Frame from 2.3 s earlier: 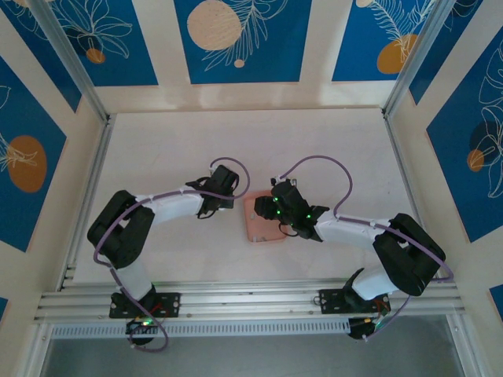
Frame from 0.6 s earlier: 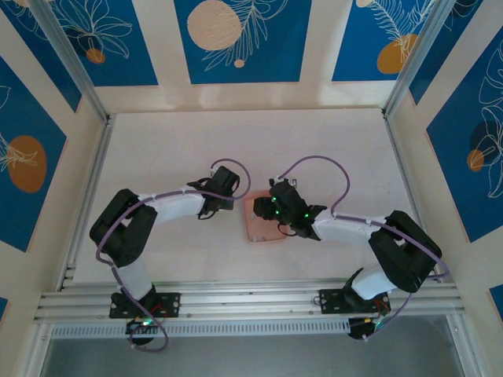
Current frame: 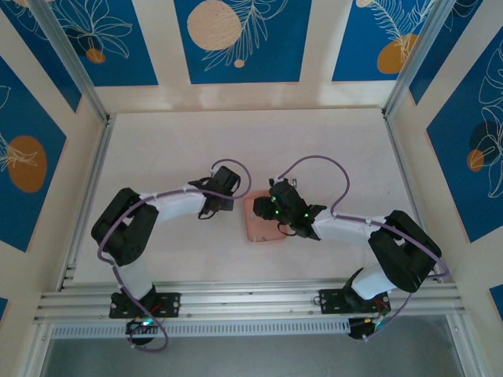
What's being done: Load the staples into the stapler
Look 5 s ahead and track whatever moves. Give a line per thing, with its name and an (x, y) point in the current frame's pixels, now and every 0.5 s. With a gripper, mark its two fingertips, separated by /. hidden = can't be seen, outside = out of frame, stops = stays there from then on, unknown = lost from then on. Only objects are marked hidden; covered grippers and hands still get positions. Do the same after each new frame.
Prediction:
robot's left gripper: (218, 199)/(226, 200) (222, 172)/(243, 180) (232, 160)/(247, 173) (236, 162)/(246, 174) (231, 174)/(240, 184) (230, 177)/(239, 187) (228, 183)/(236, 192) (223, 197)/(232, 205) (218, 186)/(232, 190) (216, 193)/(225, 193) (217, 202)/(222, 202)
robot's right gripper: (257, 203)/(265, 203) (258, 196)/(268, 196) (260, 194)/(270, 191) (258, 198)/(269, 194) (258, 202)/(270, 197) (257, 206)/(269, 200) (257, 206)/(269, 200) (255, 208)/(267, 202) stops

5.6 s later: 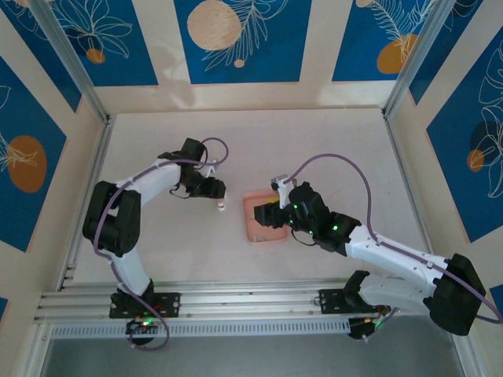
robot's left gripper: (209, 195)/(222, 196) (240, 158)/(256, 163) (289, 175)/(300, 180) (299, 182)/(309, 187) (304, 190)/(312, 198) (275, 172)/(289, 181) (257, 178)/(273, 185) (255, 175)/(271, 183) (249, 172)/(266, 179) (223, 165)/(245, 173) (150, 184)/(180, 186)
robot's right gripper: (255, 207)/(267, 202) (290, 184)/(302, 187) (312, 195)/(318, 205) (313, 195)/(319, 204) (313, 196)/(319, 206) (304, 197)/(311, 205) (295, 196)/(302, 202) (295, 203)/(298, 206) (295, 199)/(303, 205) (295, 175)/(308, 181) (330, 166)/(354, 176)

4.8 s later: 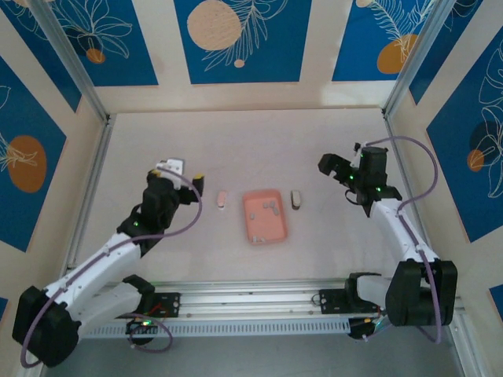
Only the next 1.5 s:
robot's left gripper: (165, 170)/(196, 174) (151, 190)/(179, 193) (144, 176)/(172, 176) (151, 179)/(178, 181)
robot's right gripper: (323, 161)/(346, 171) (331, 170)/(355, 175) (316, 176)/(340, 175) (316, 174)/(340, 172)

